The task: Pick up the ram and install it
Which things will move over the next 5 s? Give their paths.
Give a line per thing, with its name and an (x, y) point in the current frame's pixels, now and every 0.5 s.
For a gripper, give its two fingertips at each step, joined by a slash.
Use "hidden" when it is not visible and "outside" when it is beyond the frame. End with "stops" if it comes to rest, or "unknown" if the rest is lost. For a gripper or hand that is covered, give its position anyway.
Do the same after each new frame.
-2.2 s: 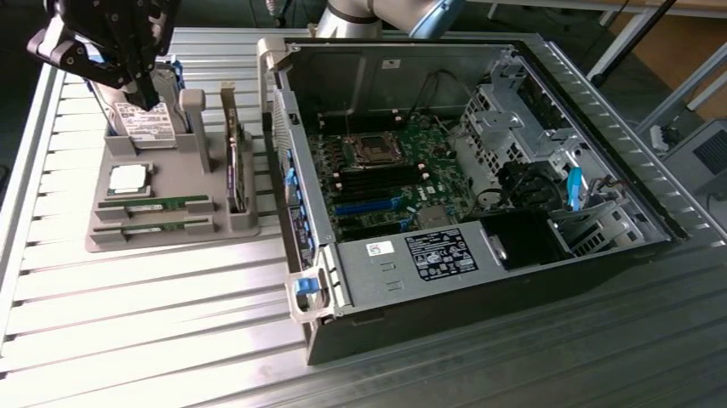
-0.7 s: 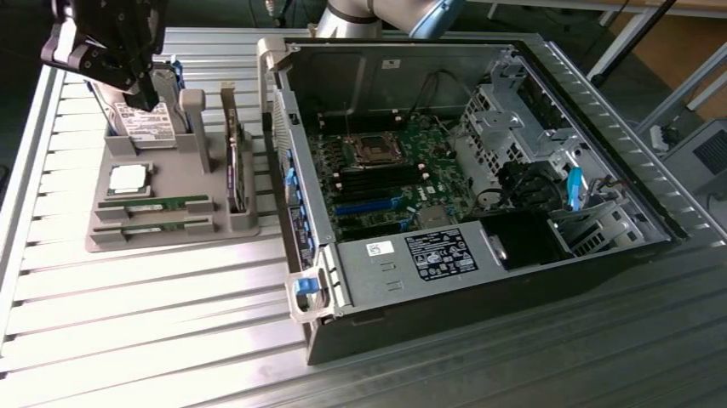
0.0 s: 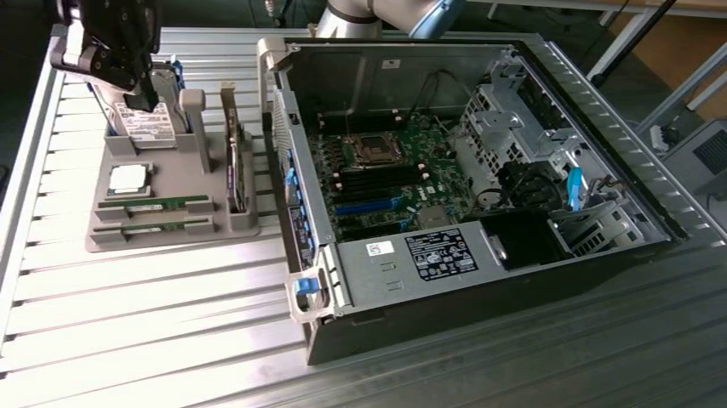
gripper: (144, 106)/(144, 106) (144, 107)/(144, 107) (144, 107)/(144, 107) (144, 108)/(144, 108) (145, 101)/(142, 115) (146, 104)/(143, 118) (146, 108)/(143, 121) (146, 112)/(143, 126) (148, 116)/(144, 130) (150, 123)/(146, 137) (151, 127)/(148, 141)

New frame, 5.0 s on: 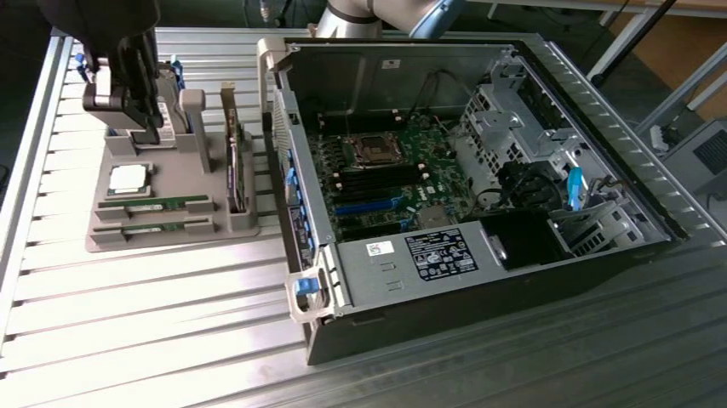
gripper: (151, 127)/(148, 141) (152, 131)/(149, 145) (153, 134)/(150, 148) (155, 138)/(152, 151) (155, 142)/(152, 155) (155, 146)/(152, 160) (155, 149)/(152, 162) (155, 152)/(152, 165) (156, 154)/(153, 167) stops

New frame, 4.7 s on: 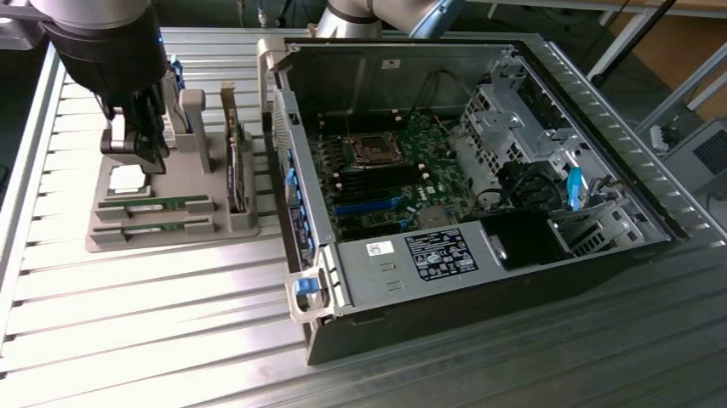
gripper: (157, 158)/(154, 171) (158, 161)/(155, 174) (157, 164)/(155, 177) (158, 168)/(155, 181) (158, 171)/(155, 184) (159, 176)/(156, 189) (159, 179)/(157, 192) (158, 182)/(156, 195) (157, 185)/(155, 198) (157, 189)/(154, 202) (157, 192)/(154, 205)

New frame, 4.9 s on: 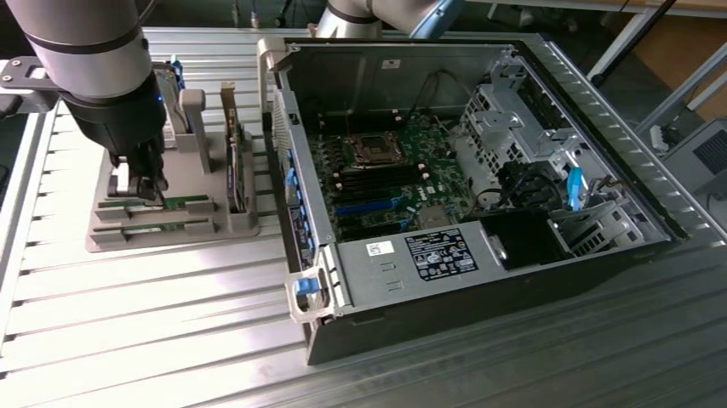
gripper: (157, 192)/(154, 204) (156, 199)/(154, 211) (157, 205)/(155, 218) (158, 210)/(156, 223) (159, 213)/(156, 226) (159, 214)/(157, 227) (160, 218)/(158, 230) (159, 219)/(157, 232) (160, 220)/(158, 233) (158, 226)/(158, 227) (158, 225)/(158, 225)

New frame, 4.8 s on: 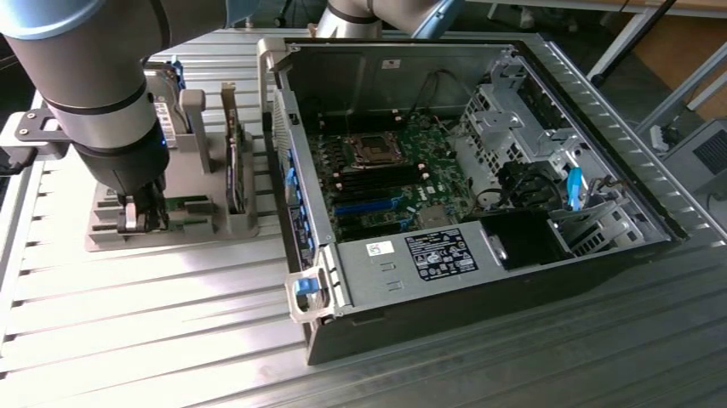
green RAM stick: (153, 229) (151, 224) (148, 219) (145, 214) (142, 209) (139, 205) (137, 200) (134, 196) stops
gripper: (159, 226)/(158, 227) (156, 222)/(156, 223) (154, 216)/(154, 217) (152, 213)/(152, 214) (148, 205)/(148, 205) (147, 202)/(147, 203) (145, 198)/(145, 198) (143, 194)/(143, 194) stops

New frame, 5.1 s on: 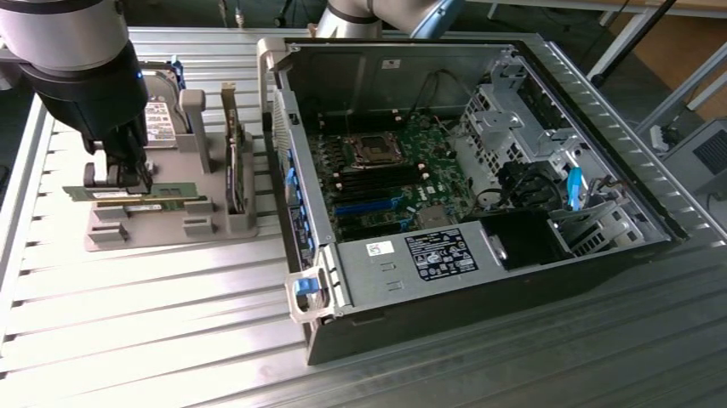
green RAM stick: (132, 192) (131, 191) (131, 190) (130, 189) (129, 187) (128, 185) (127, 183) (125, 181) (124, 179) stops
gripper: (141, 189)/(140, 190) (140, 188)/(140, 189) (139, 187)/(139, 188) (139, 187)/(139, 187) (139, 185)/(138, 186) (137, 182)/(137, 183) (137, 181)/(137, 182) (135, 179)/(135, 179) (135, 177)/(134, 177) stops

